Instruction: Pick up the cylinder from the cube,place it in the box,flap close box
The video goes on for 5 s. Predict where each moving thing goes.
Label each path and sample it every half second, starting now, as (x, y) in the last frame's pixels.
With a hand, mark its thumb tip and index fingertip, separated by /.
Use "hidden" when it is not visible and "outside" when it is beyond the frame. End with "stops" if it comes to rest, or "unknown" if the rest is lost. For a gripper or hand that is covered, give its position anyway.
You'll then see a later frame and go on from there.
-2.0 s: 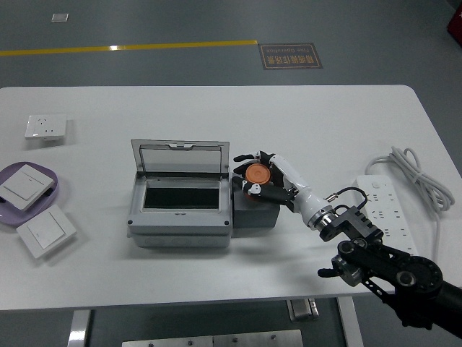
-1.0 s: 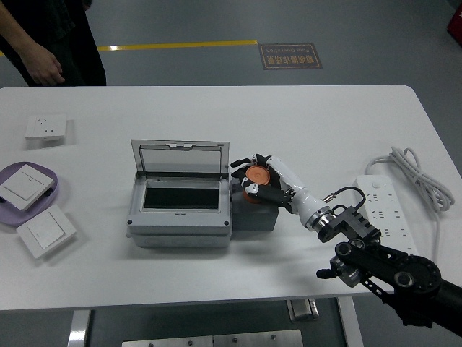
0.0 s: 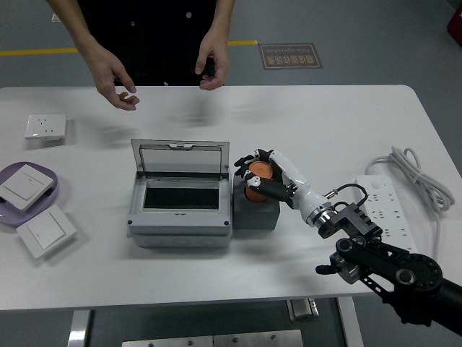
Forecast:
orange cylinder: (258, 181) (258, 183) (258, 184) (258, 184) (258, 183) (258, 183) (258, 183) (257, 183) (258, 183) (258, 183) (261, 165)
black and white robot hand: (241, 167)/(235, 164) (245, 168)/(237, 162) (245, 168)/(237, 163) (245, 166)/(237, 162) (236, 171)/(235, 156) (232, 174)/(235, 154) (231, 176)/(234, 155) (230, 189)/(233, 155) (233, 184)/(236, 153) (241, 175)/(235, 161) (247, 151)/(242, 145)
human hand on the left: (134, 91)/(135, 108) (154, 129)/(133, 159) (154, 137)/(134, 168) (156, 140)/(135, 171) stops
human hand on the right: (199, 72)/(202, 87) (209, 132)/(232, 163) (203, 140)/(230, 172) (205, 141)/(230, 174) (207, 142)/(231, 174) stops

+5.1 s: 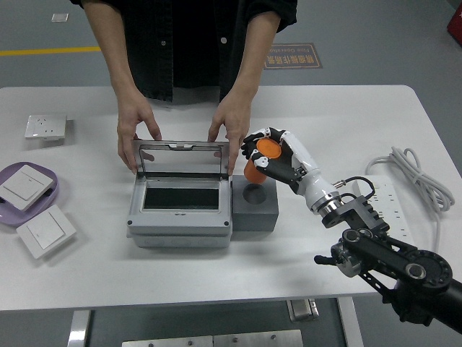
orange cylinder: (261, 160) (222, 138) (196, 175) (204, 175) (195, 182) (189, 190) (183, 186) (186, 190) (187, 200) (182, 205) (182, 205)
black and white robot hand: (248, 145)/(244, 140) (203, 121)/(193, 116) (158, 176)/(159, 147) (180, 177)/(172, 152) (166, 187)/(158, 161) (160, 205)/(141, 172) (146, 202)/(134, 156) (144, 172)/(133, 128) (153, 134)/(147, 97) (165, 126)/(162, 95) (182, 143)/(178, 121)
human hand on the right: (211, 141)/(230, 174) (211, 140)/(230, 173) (211, 140)/(231, 173) (211, 139)/(232, 172) (211, 140)/(233, 170) (211, 140)/(233, 171) (211, 141)/(233, 171) (209, 162)/(227, 182) (218, 184)/(225, 189) (225, 159)/(236, 176) (217, 145)/(235, 176)

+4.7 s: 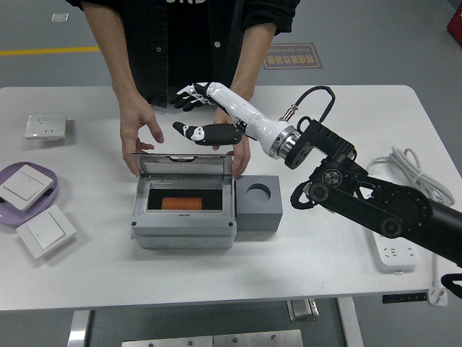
black and white robot hand: (174, 125)/(170, 100) (188, 155)/(182, 135) (194, 177)/(186, 158) (211, 166)/(200, 149) (247, 145)/(240, 127) (286, 128)/(285, 110) (324, 127)/(326, 110) (342, 114)/(353, 90) (354, 102)/(381, 78) (330, 117)/(346, 93) (336, 112)/(341, 99)
human hand on the left: (161, 142)/(138, 176) (161, 142)/(138, 175) (160, 143)/(137, 177) (144, 99)/(126, 129) outside outside outside outside outside outside outside
human hand on the right: (215, 148)/(235, 176) (219, 143)/(236, 175) (218, 145)/(239, 173) (231, 111)/(241, 126) outside outside outside outside outside outside outside

